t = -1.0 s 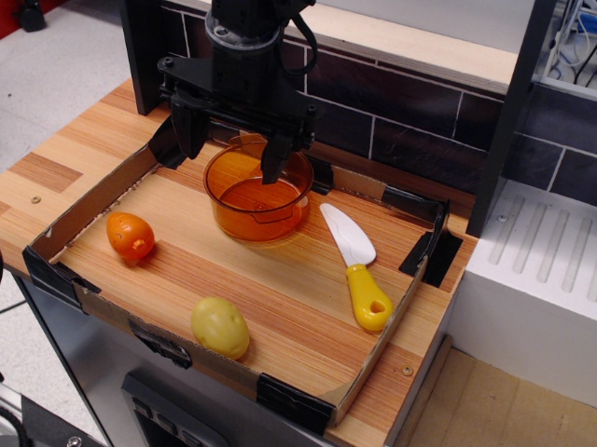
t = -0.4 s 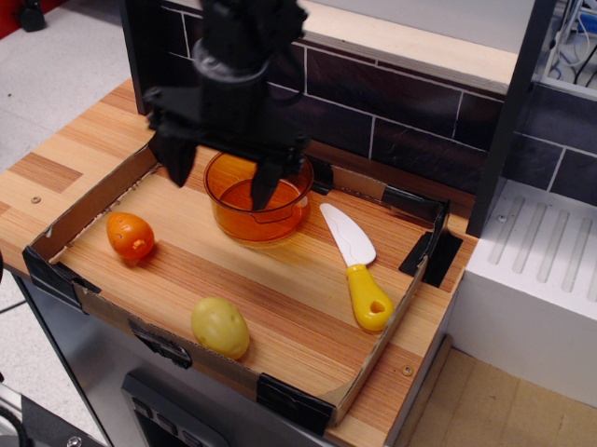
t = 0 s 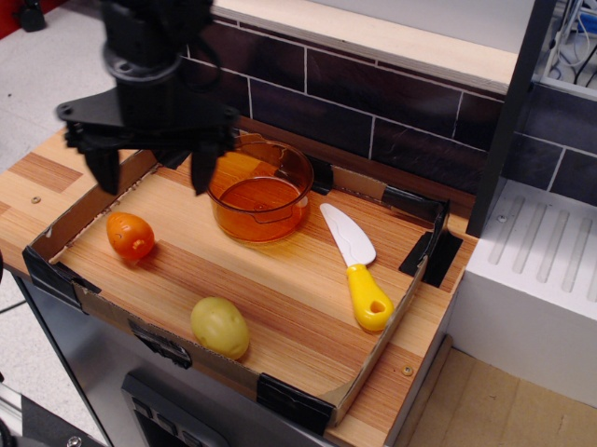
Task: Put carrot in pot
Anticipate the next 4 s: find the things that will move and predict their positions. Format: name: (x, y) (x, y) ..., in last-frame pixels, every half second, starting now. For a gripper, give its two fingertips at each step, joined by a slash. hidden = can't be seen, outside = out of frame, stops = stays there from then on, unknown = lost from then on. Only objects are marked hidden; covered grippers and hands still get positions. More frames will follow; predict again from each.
orange toy carrot: (131, 236) (131, 236) (131, 236) (132, 235) (132, 235) (146, 187) (216, 156) (242, 172) (259, 198)
black robot gripper: (111, 194)/(200, 194) (92, 225)/(171, 209) (87, 251)/(159, 224) (101, 257)/(159, 234) (110, 260)/(160, 239) (122, 216)/(173, 193) (193, 184)/(242, 162) (218, 188)/(267, 163) (231, 195)/(286, 167)

